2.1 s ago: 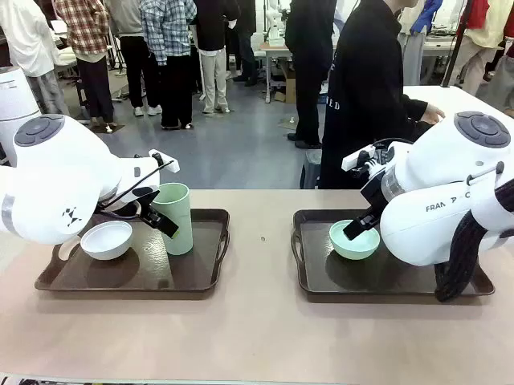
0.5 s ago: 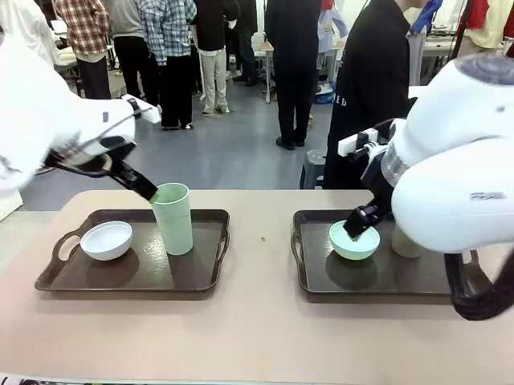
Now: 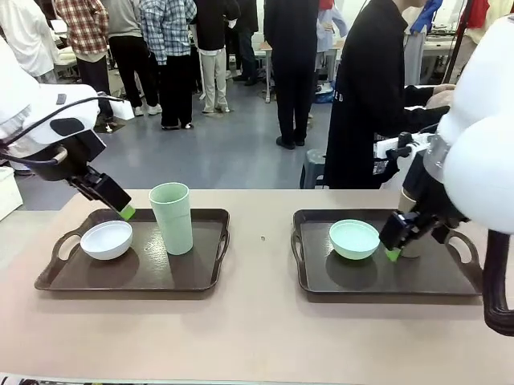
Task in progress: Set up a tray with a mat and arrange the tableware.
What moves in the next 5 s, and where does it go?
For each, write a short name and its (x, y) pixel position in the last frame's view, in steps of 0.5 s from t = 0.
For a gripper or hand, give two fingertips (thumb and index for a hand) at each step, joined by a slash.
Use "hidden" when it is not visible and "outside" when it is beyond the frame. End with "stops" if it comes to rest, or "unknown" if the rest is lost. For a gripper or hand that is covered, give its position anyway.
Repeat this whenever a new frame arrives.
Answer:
beige cloth mat: hidden (450, 125) (437, 129) (407, 131) (367, 132) (337, 137) (303, 146) (243, 144) (208, 148) (183, 159) (173, 164)
hand on the left: (456, 94)/(461, 101) (453, 111)/(461, 121) (439, 112)/(447, 122) (411, 113)/(417, 124) (370, 114)/(373, 125) (334, 118)/(334, 128) (289, 128)/(286, 136) (233, 128)/(228, 132) (198, 132)/(193, 135) (172, 143)/(167, 144) (158, 149)/(151, 151)
hand on the right: (455, 86)/(461, 91) (443, 108)/(466, 118) (434, 112)/(452, 118) (406, 115)/(422, 120) (365, 116)/(379, 121) (338, 123)/(348, 131) (309, 143)/(312, 154) (252, 139)/(255, 150) (221, 140)/(226, 151) (199, 150)/(204, 161) (192, 156)/(198, 165)
robot's left gripper: (130, 214)/(99, 196) (84, 176)/(56, 179) (29, 166)/(12, 183) outside outside outside stops
robot's right gripper: (434, 239)/(390, 254) (468, 231)/(433, 225) outside/(493, 214) outside outside stops

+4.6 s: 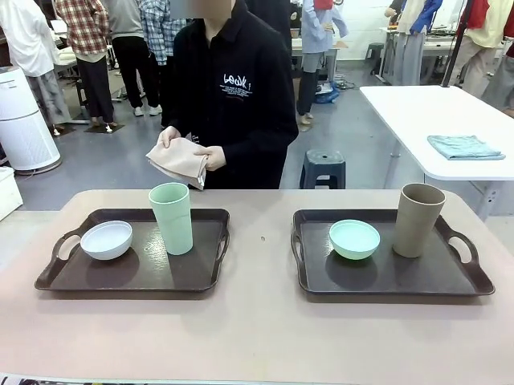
beige cloth mat: (178, 161) (172, 164) (166, 167) (163, 169) (162, 171) (160, 171) (160, 166) (164, 160) (168, 153) (171, 149) (180, 147)
hand on the left: (167, 145)/(161, 146) (156, 151)/(149, 153) (144, 156)/(136, 159) (136, 158)/(128, 164) (132, 160)/(125, 168) (128, 162)/(122, 170) (128, 157)/(122, 165) (138, 143)/(133, 150) (158, 122)/(159, 129) (168, 115)/(176, 123) (162, 122)/(169, 129)
hand on the right: (194, 152)/(200, 163) (191, 157)/(198, 165) (188, 162)/(196, 168) (184, 163)/(193, 168) (181, 164)/(191, 169) (179, 162)/(189, 168) (182, 154)/(190, 162) (186, 151)/(194, 161) (184, 144)/(187, 155) (182, 124)/(178, 134) (186, 115)/(182, 119)
robot's left gripper: outside outside outside outside outside outside outside outside (23, 153)/outside (43, 160)/(4, 163) (73, 174)/(35, 177)
robot's right gripper: outside outside outside outside outside outside outside (504, 119)/(491, 117) (369, 102)/(363, 122) (330, 115)/(328, 135) (276, 140)/(285, 165)

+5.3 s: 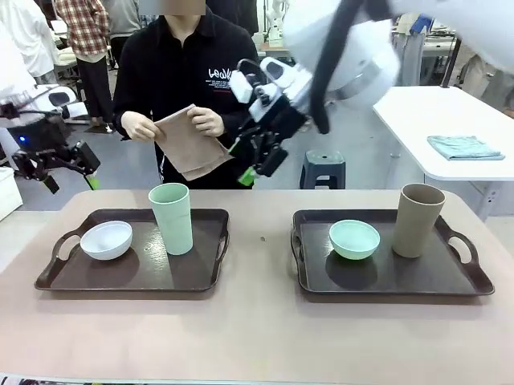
beige cloth mat: (189, 144) (177, 141) (191, 148) (180, 151) (188, 155) (186, 155) (180, 155) (173, 152) (170, 143) (157, 136) (156, 136)
hand on the left: (159, 128)/(163, 136) (144, 122)/(146, 132) (161, 119)/(162, 129) (173, 113)/(178, 126) (173, 111)/(179, 125) (171, 115)/(177, 126) (162, 117)/(167, 127) (138, 117)/(144, 129) (110, 110)/(121, 124) (125, 88)/(130, 99) (146, 81)/(147, 89)
hand on the right: (193, 110)/(188, 115) (193, 107)/(188, 112) (184, 110)/(184, 116) (177, 115)/(180, 121) (175, 115)/(173, 118) (177, 113)/(176, 120) (190, 115)/(190, 122) (214, 117)/(211, 125) (229, 116)/(224, 125) outside outside
robot's left gripper: (95, 189)/(58, 193) (93, 195)/(57, 200) (93, 197)/(58, 202) (95, 218)/(61, 222) (96, 232)/(62, 234) (96, 240)/(65, 238) (98, 245)/(67, 243) (106, 238)/(74, 240) (108, 236)/(80, 240) (107, 241)/(86, 244) (98, 243)/(93, 244)
robot's right gripper: (230, 158)/(239, 183) (222, 183)/(222, 201) (215, 176)/(215, 193) (202, 184)/(204, 201) (194, 202)/(197, 219) (190, 211)/(190, 227) (178, 212)/(179, 227) (171, 215)/(171, 231) (168, 215)/(165, 231) (163, 223)/(163, 228) (165, 219)/(164, 229)

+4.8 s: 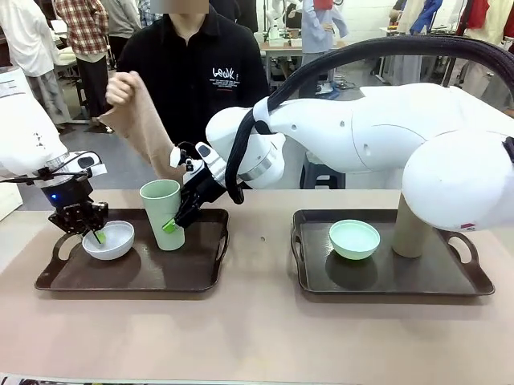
white bowl: (108, 240) (109, 237) (106, 225) (84, 177) (80, 165) stops
tall green cup: (164, 213) (164, 213) (168, 197) (171, 159) (173, 154) stops
beige cloth mat: (149, 132) (166, 140) (178, 136) (173, 142) (177, 151) (159, 169) (142, 188) (131, 215) (130, 253) (130, 269) (130, 268)
hand on the left: (134, 75)/(135, 84) (163, 89)/(165, 95) (155, 107)/(157, 113) (157, 100)/(160, 107) (169, 104)/(174, 107) (122, 138)/(122, 143) (76, 172)/(69, 179) (34, 213)/(24, 221) (25, 257)/(16, 272) (43, 239)/(33, 251) (84, 212)/(75, 214)
hand on the right: outside (171, 96)/(163, 101) (190, 95)/(185, 99) (175, 95)/(180, 102) (180, 104)/(173, 108) (190, 142)/(183, 146) (199, 179)/(193, 184) (207, 221)/(202, 228) (199, 258)/(202, 271) (219, 241)/(231, 257) (225, 210)/(235, 218)
robot's left gripper: (98, 243)/(95, 244) (93, 243)/(92, 243) (88, 231)/(87, 231) (58, 167)/(56, 167) stops
robot's right gripper: (165, 218)/(164, 230) (164, 222)/(164, 227) (170, 200)/(169, 216) (177, 152)/(174, 174) (179, 158)/(176, 179) (176, 155)/(173, 176) stops

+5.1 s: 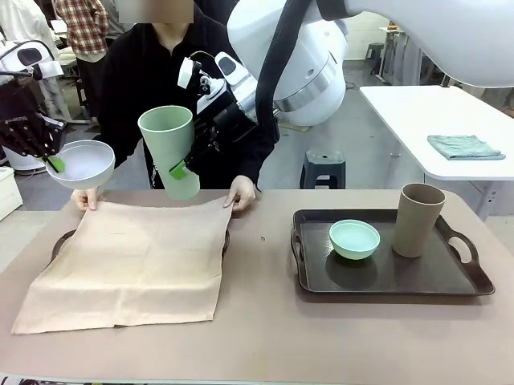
white bowl: (80, 164) (80, 164) (81, 170) (87, 197) (93, 214) (105, 231) (111, 237) (113, 241) stops
tall green cup: (170, 151) (170, 151) (169, 157) (165, 186) (165, 202) (176, 221) (175, 224) (176, 223) (177, 223) (180, 223) (181, 223)
hand on the left: (93, 208)/(84, 209) (99, 206)/(88, 208) (141, 175)/(135, 179) (178, 164)/(174, 171) (184, 164)/(183, 173) (190, 174)/(189, 184) (197, 174)/(194, 185) (204, 176)/(200, 186) (209, 178)/(206, 187) outside outside
hand on the right: (225, 205)/(233, 210) (231, 204)/(234, 213) (243, 174)/(241, 180) (234, 168)/(228, 174) outside outside outside outside outside outside outside
robot's left gripper: (60, 170)/(58, 170) (60, 170)/(58, 170) (60, 170)/(58, 170) (69, 211)/(67, 212) (72, 219)/(70, 219) (85, 235)/(83, 236) (94, 242)/(92, 242) (106, 244)/(88, 246) (108, 242)/(83, 245) (103, 227)/(68, 235) (92, 204)/(59, 211)
robot's right gripper: (176, 154)/(173, 176) (176, 154)/(173, 176) (176, 155)/(173, 176) (165, 196)/(164, 216) (166, 203)/(165, 222) (178, 223)/(178, 243) (176, 224)/(177, 245) (176, 222)/(177, 244) (182, 225)/(180, 246) (200, 218)/(196, 236) (229, 207)/(216, 219)

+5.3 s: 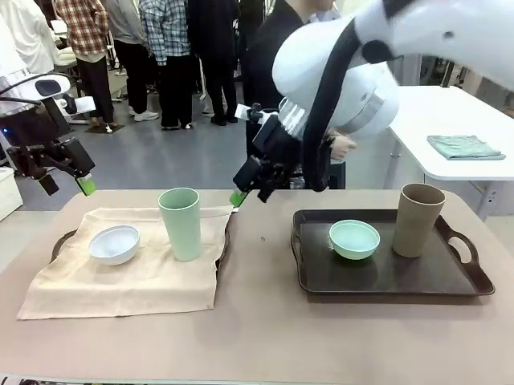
light blue cloth mat: (465, 148) (465, 148) (465, 148) (465, 148) (468, 147) (469, 145) (459, 136) (446, 128) (431, 133) (391, 138) (350, 143)
hand on the left: (354, 145)/(348, 153) (392, 145)/(390, 155) (430, 144)/(432, 153) (468, 142)/(475, 151) (471, 142)/(473, 151) (471, 138)/(473, 148) (462, 125)/(461, 134) (449, 114)/(446, 123) (424, 120)/(420, 130) (376, 124)/(372, 134) (332, 126)/(328, 136)
hand on the right: (334, 132)/(339, 138) (368, 133)/(375, 137) (400, 130)/(408, 132) (431, 127)/(440, 128) (440, 125)/(448, 128) (446, 125)/(457, 128) (443, 116)/(457, 120) (439, 108)/(453, 112) (429, 113)/(442, 117) (394, 119)/(406, 122) (363, 124)/(371, 128)
robot's left gripper: (90, 194)/(57, 195) (84, 185)/(49, 181) (85, 186)/(50, 183) (85, 186)/(50, 183) (83, 180)/(47, 183) (66, 171)/(31, 186) (65, 171)/(31, 186) (46, 151)/(24, 179) (43, 123)/(41, 168) (12, 106)/(21, 156) outside/(12, 152)
robot's right gripper: (257, 200)/(232, 204) (303, 164)/(256, 166) (302, 160)/(255, 163) (300, 162)/(254, 164) (351, 152)/(302, 145) outside outside/(512, 180) outside outside outside outside

